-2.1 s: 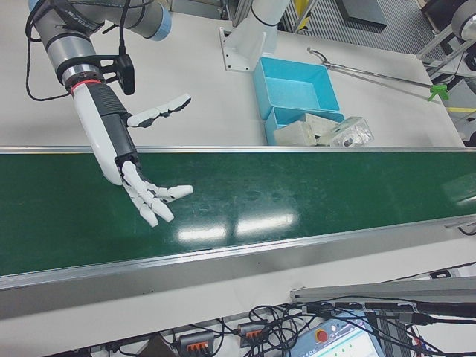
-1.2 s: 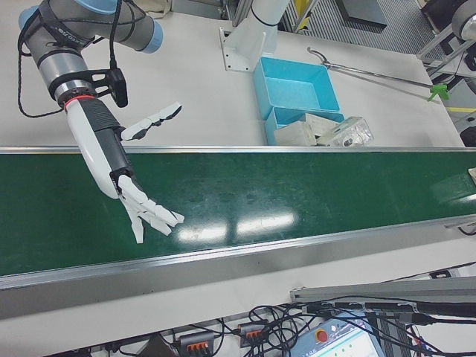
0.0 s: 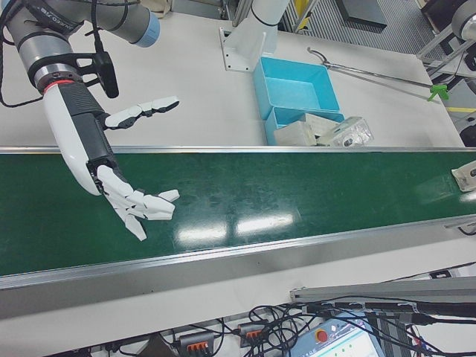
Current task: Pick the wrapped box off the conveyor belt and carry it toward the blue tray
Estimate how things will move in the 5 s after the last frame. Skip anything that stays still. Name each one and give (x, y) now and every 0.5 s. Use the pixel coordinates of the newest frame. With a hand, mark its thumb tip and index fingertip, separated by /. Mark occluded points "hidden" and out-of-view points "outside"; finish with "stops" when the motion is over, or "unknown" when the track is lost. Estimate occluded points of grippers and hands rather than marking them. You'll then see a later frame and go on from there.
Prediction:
white plastic-wrapped box: (469, 176) (466, 175) (464, 174) (461, 173) (455, 173) (450, 173) (443, 173) (436, 173) (429, 173) (421, 174) (413, 174)
white five-fingered robot hand: (178, 100)/(173, 210) (160, 84)/(159, 212) (142, 67)/(144, 213) (139, 66)/(139, 207) (178, 88)/(174, 196) (248, 111)/(246, 203) (263, 117)/(259, 207) (234, 108)/(227, 209) (220, 105)/(214, 210) (235, 110)/(235, 207) (250, 116)/(257, 205)

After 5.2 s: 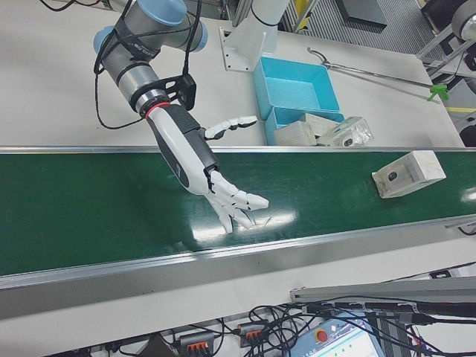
white plastic-wrapped box: (409, 174) (399, 174) (389, 175) (379, 175) (369, 175) (359, 176) (346, 176) (332, 177) (319, 177) (309, 176) (300, 174)
white five-fingered robot hand: (257, 119)/(268, 204) (265, 121)/(277, 203) (274, 123)/(286, 202) (283, 126)/(295, 202) (280, 130)/(289, 209) (277, 134)/(283, 217) (276, 136)/(281, 219) (275, 137)/(281, 220) (275, 137)/(281, 221) (276, 143)/(289, 212) (278, 150)/(300, 201)

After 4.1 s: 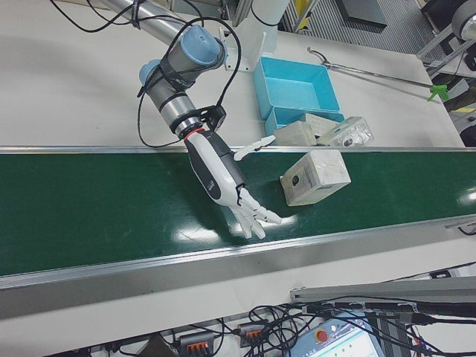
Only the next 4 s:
white plastic-wrapped box: (315, 177) (307, 175) (298, 174) (309, 153) (330, 119) (340, 91) (341, 93) (339, 103) (337, 109)
white five-fingered robot hand: (274, 138)/(281, 221) (277, 145)/(292, 209) (279, 152)/(303, 198) (296, 131)/(318, 177) (321, 94)/(334, 149) (330, 71)/(345, 119) (330, 62)/(348, 113) (327, 58)/(348, 116) (324, 56)/(349, 118)

